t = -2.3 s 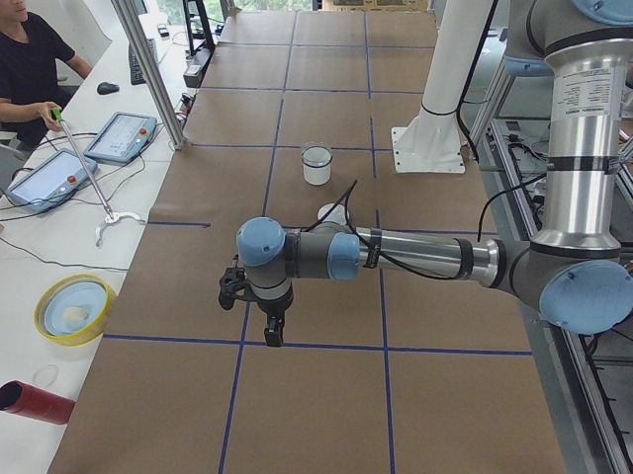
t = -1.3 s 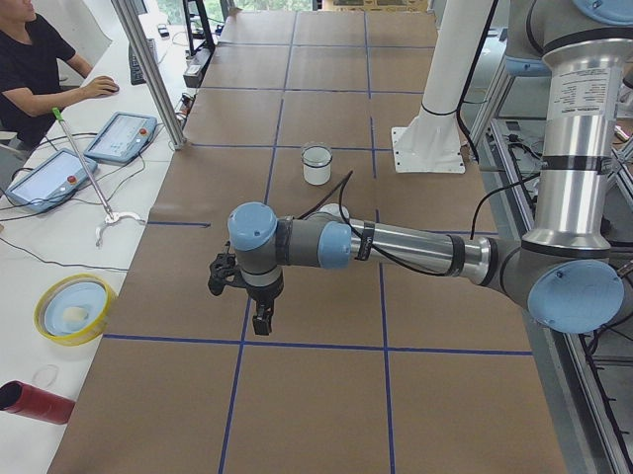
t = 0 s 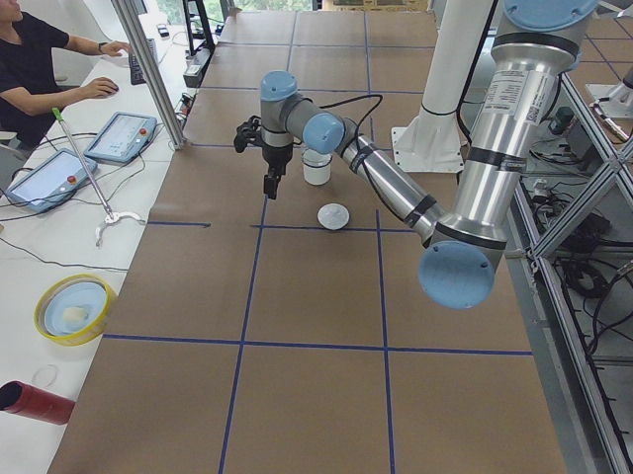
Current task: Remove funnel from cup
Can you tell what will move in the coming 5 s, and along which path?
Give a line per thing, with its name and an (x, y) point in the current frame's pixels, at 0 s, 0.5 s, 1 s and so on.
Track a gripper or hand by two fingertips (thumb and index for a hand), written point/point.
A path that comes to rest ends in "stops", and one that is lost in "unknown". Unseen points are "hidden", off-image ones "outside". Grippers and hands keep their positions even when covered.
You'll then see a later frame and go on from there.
clear glass funnel: (316, 155) (316, 155) (316, 155) (316, 155) (316, 155) (316, 155) (316, 155) (316, 153) (314, 143) (305, 130) (280, 133)
robot's left gripper: (273, 198)/(282, 176) (292, 177)/(300, 158) (310, 166)/(314, 147) (308, 168)/(311, 153) (312, 170)/(314, 158) (315, 169)/(316, 161) (316, 167)/(316, 165) (316, 164)/(316, 163) (313, 155)/(313, 155) (304, 141)/(304, 140) (276, 132)/(277, 131)

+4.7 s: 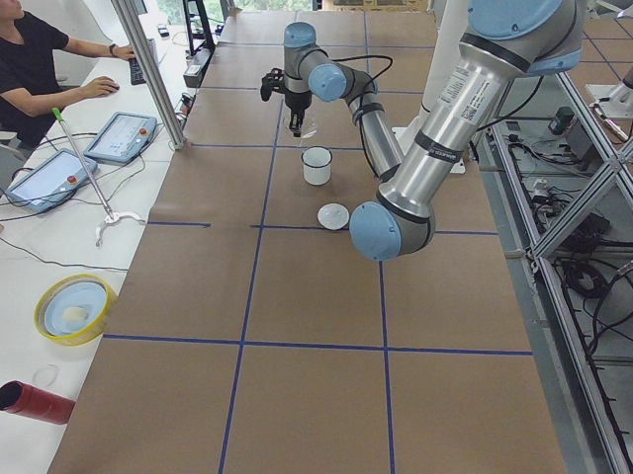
clear glass funnel: (301, 125) (268, 137) (236, 149) (223, 164) (234, 183) (237, 190) (237, 193) (238, 195) (240, 198) stops
hand in image (person's left) on the right: (128, 59)/(136, 55) (128, 63)/(136, 59) (128, 68)/(137, 62) stops
robot's left gripper: (297, 137)/(298, 136) (261, 133)/(262, 132) (225, 150)/(226, 149) (223, 181)/(224, 180) (239, 197)/(239, 196) (242, 203)/(243, 202) (242, 205)/(243, 202) (241, 210)/(247, 193) (251, 203)/(260, 184) (276, 210)/(286, 190) (294, 217)/(304, 196)

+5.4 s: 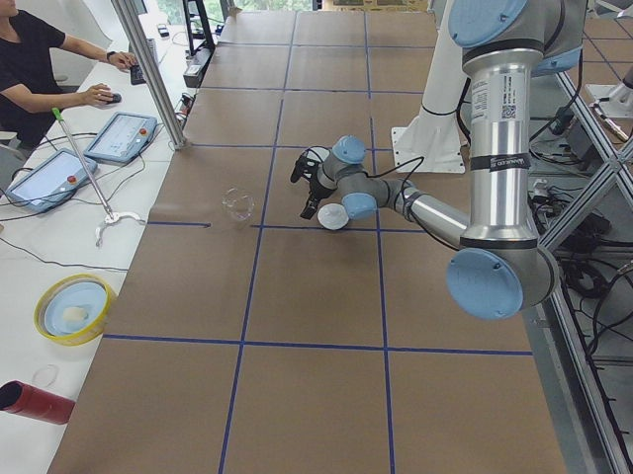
round white lid: (333, 216) (333, 216) (333, 216) (333, 216) (333, 216) (333, 216) (333, 216) (333, 215) (334, 211) (333, 195) (326, 166)
hand in image (person's right) on the left: (106, 103)/(114, 98) (79, 62)/(89, 59) (68, 49)/(78, 46) (68, 54)/(78, 51) (68, 54)/(78, 51) (69, 54)/(78, 51) (69, 53)/(79, 50) (70, 52)/(79, 49) (70, 52)/(79, 49) (71, 50)/(80, 47) (77, 39)/(83, 34)
hand in image (person's left) on the right: (126, 71)/(135, 66) (66, 67)/(67, 68) (46, 68)/(44, 71) (52, 70)/(49, 73) (52, 69)/(49, 73) (53, 69)/(50, 73) (54, 68)/(51, 72) (55, 68)/(52, 72) (55, 67)/(52, 71) (54, 67)/(51, 71) (57, 63)/(55, 67)
robot's left gripper: (303, 216)/(311, 196) (305, 209)/(311, 190) (313, 213)/(317, 194) (324, 218)/(328, 198) (327, 219)/(330, 203) (329, 219)/(331, 206) (331, 218)/(334, 206) (332, 217)/(333, 207) (332, 212)/(334, 205) (333, 195)/(334, 188) (322, 161)/(323, 154)

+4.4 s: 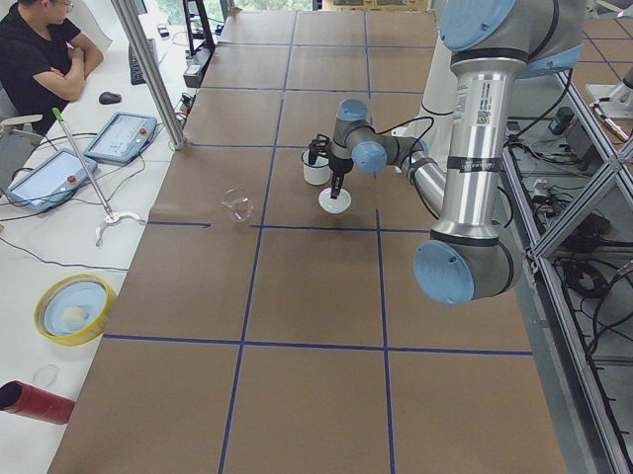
round white lid: (334, 200) (327, 171) (321, 150) (316, 147) (316, 149) (316, 150) stops
hand in image (person's right) on the left: (69, 52)/(79, 49) (76, 41)/(83, 37) (77, 30)/(81, 23) (69, 21)/(72, 10) (71, 34)/(76, 27) (73, 47)/(79, 43) (75, 55)/(82, 54) stops
robot's left gripper: (333, 199)/(335, 192) (322, 168)/(324, 161) (319, 146)/(320, 139) (313, 147)/(314, 140) (313, 150)/(314, 143) (314, 150)/(315, 144) (314, 150)/(316, 144) (314, 151)/(315, 144) (312, 153)/(316, 136) (307, 143)/(312, 125) (268, 150)/(279, 132)

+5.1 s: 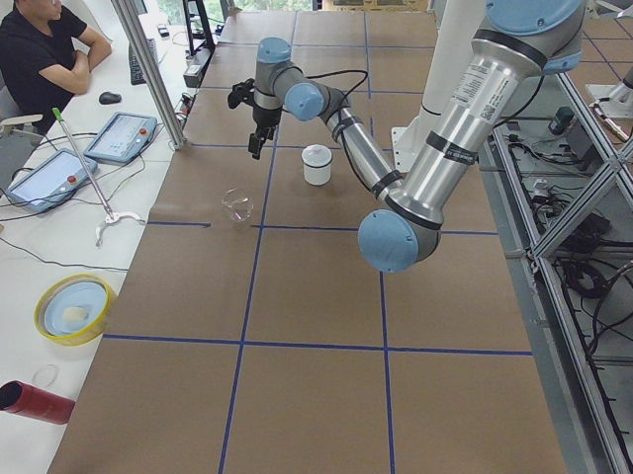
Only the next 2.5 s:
robot's left gripper: (257, 159)/(270, 141) (212, 240)/(231, 217) (236, 319)/(251, 287) (265, 351)/(275, 315) (275, 357)/(283, 320) (279, 359)/(286, 322)

